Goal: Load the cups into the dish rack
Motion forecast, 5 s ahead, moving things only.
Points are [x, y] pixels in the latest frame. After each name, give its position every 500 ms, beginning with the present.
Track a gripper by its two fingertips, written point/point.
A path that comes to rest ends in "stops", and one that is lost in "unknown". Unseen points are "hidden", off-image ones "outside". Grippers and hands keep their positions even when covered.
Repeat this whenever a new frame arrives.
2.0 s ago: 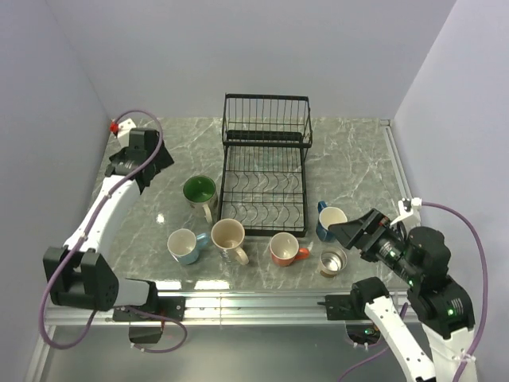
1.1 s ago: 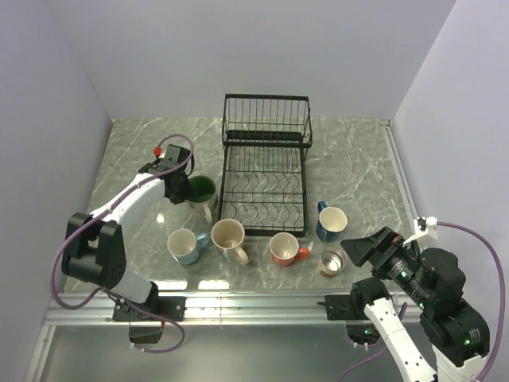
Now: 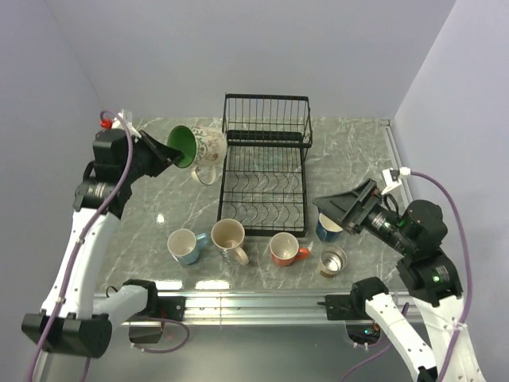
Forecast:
floral mug with green interior: [198, 149] [225, 151] [246, 157] [250, 152] [251, 158] [283, 175] [295, 180] [288, 173] [287, 165] [287, 154] [287, 154]
robot's left gripper: [180, 153]/[181, 152] [221, 160]/[221, 160] [238, 164]/[238, 163] [243, 161]/[243, 160] [248, 167]/[248, 164] [226, 196]/[236, 183] [203, 217]/[217, 203] [198, 225]/[214, 214] [195, 233]/[212, 223] stops
robot's right gripper: [314, 197]/[321, 207] [274, 182]/[276, 193] [254, 179]/[259, 189] [251, 175]/[252, 178] [253, 180]/[254, 181] [282, 197]/[285, 198] [293, 199]/[297, 201] [284, 193]/[288, 194] [283, 180]/[286, 181] [274, 160]/[298, 169] [293, 180]/[293, 180]

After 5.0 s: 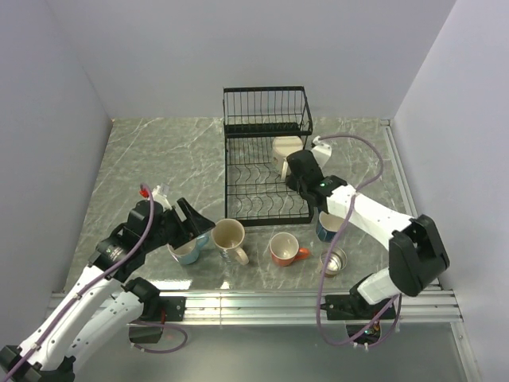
tall beige patterned mug: [229, 240] [229, 240] [229, 240] [229, 240] [233, 238] [231, 224] [238, 191] [243, 184] [244, 178] [245, 167] [245, 163]
robot's left gripper: [197, 234]/[214, 224] [192, 239]/[208, 230] [194, 241]/[212, 232] [202, 225]/[218, 219] [217, 236]/[220, 235] [216, 223]/[217, 223] [215, 186]/[216, 186] [223, 182]/[224, 181] [223, 176]/[223, 176] [228, 171]/[228, 171] [224, 165]/[224, 164]
robot's right gripper: [294, 179]/[294, 179] [286, 178]/[286, 178] [292, 173]/[292, 173] [322, 178]/[326, 182] [343, 203]/[347, 207] [324, 203]/[337, 211] [283, 182]/[286, 198] [262, 178]/[264, 194] [269, 184]/[271, 199] [262, 176]/[262, 183] [256, 164]/[255, 169]

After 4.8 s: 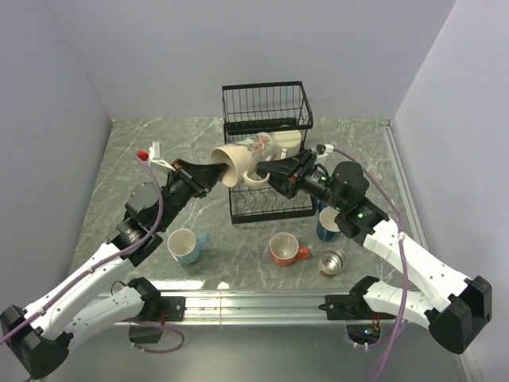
tall beige patterned mug: [244, 159] [247, 168] [259, 169] [273, 166] [269, 160] [257, 151] [249, 146] stops
robot's left gripper: [225, 165]/[226, 164] [226, 175]/[228, 173] [222, 192]/[230, 187] [213, 212]/[226, 205] [205, 227]/[220, 221] [201, 233]/[215, 227] [199, 233]/[215, 227] [194, 227]/[210, 219] [189, 228]/[205, 221] [185, 238]/[201, 230] [187, 230]/[194, 225]
robot's right gripper: [258, 165]/[257, 170] [259, 172]/[259, 177] [273, 174]/[274, 178] [283, 170]/[287, 172] [266, 179]/[270, 179] [253, 160]/[257, 160] [240, 152]/[262, 155] [241, 170]/[266, 171] [266, 168]/[296, 171] [307, 188]/[336, 195] [314, 197]/[343, 204]

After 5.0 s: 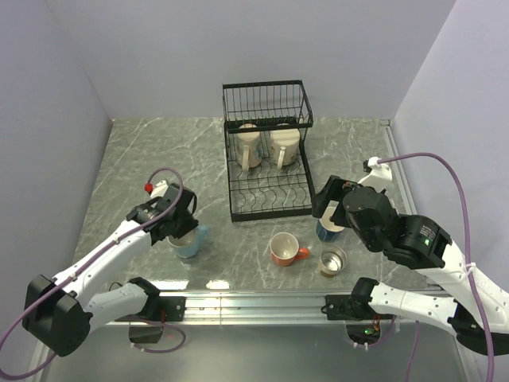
light blue mug: [187, 240] [201, 230] [225, 185] [224, 182] [223, 179] [234, 175] [260, 163] [255, 176] [248, 182] [244, 179] [242, 177]
robot's left gripper: [189, 229]/[194, 225] [202, 218]/[202, 217] [213, 181]/[213, 181] [211, 179]/[211, 179] [212, 184]/[213, 184] [209, 182]/[212, 183] [201, 186]/[211, 185] [198, 198]/[215, 194] [187, 212]/[206, 207] [182, 216]/[202, 211] [182, 216]/[202, 211]
robot's right gripper: [314, 198]/[343, 204] [299, 202]/[326, 205] [243, 202]/[258, 209] [218, 192]/[224, 209] [214, 194]/[215, 198] [215, 195]/[216, 199] [251, 187]/[253, 189] [250, 194]/[254, 194] [251, 199]/[254, 199] [232, 194]/[255, 195] [235, 191]/[262, 191]

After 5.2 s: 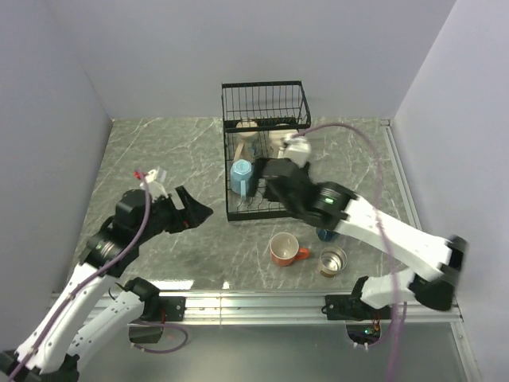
orange mug: [286, 249] [286, 249] [284, 247] [273, 238] [254, 217] [234, 203] [222, 198] [221, 199] [231, 195] [276, 184] [277, 183]
robot's left gripper: [191, 215]/[212, 210] [246, 234]/[271, 238] [267, 246]/[278, 248] [262, 242]/[264, 242] [233, 205]/[235, 206] [224, 195]/[226, 195] [210, 189]/[212, 190] [208, 188]/[210, 190] [189, 186]/[211, 193] [176, 193]/[204, 197] [188, 198]/[217, 201]
robot's right gripper: [252, 180]/[282, 182] [312, 196]/[340, 205] [334, 209]/[361, 220] [322, 212]/[348, 221] [259, 198]/[267, 210] [242, 197]/[237, 223] [235, 203]/[233, 219] [227, 211]/[227, 214] [233, 205]/[233, 208] [273, 193]/[275, 195] [279, 194]/[282, 195]

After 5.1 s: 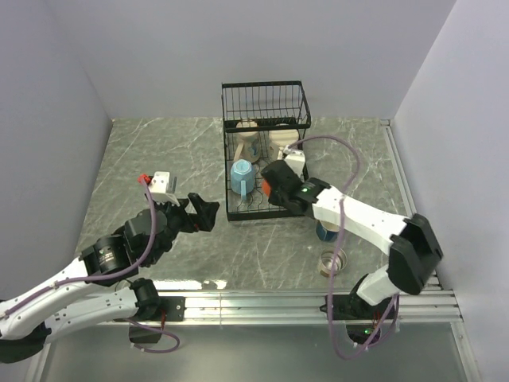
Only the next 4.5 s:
orange mug: [274, 183] hidden hidden hidden [264, 173] stops
dark blue mug: [331, 223] [331, 223] [331, 223] [331, 223] [331, 223] [331, 223] [331, 223] [328, 224] [312, 224] [291, 191]
robot's left gripper: [188, 200]/[217, 202] [187, 211]/[214, 212] [188, 213]/[215, 215] [189, 213]/[217, 215] [218, 203]/[246, 211] [296, 208]/[322, 219] [303, 219]/[328, 228] [318, 221]/[326, 223] [299, 224]/[299, 225] [276, 185]/[276, 185]
robot's right gripper: [276, 195]/[278, 195] [271, 197]/[274, 197] [261, 188]/[264, 188] [252, 186]/[276, 187] [281, 167]/[310, 173] [363, 190]/[388, 206] [382, 199]/[402, 217] [378, 201]/[399, 219] [372, 201]/[395, 218] [327, 188]/[349, 194]

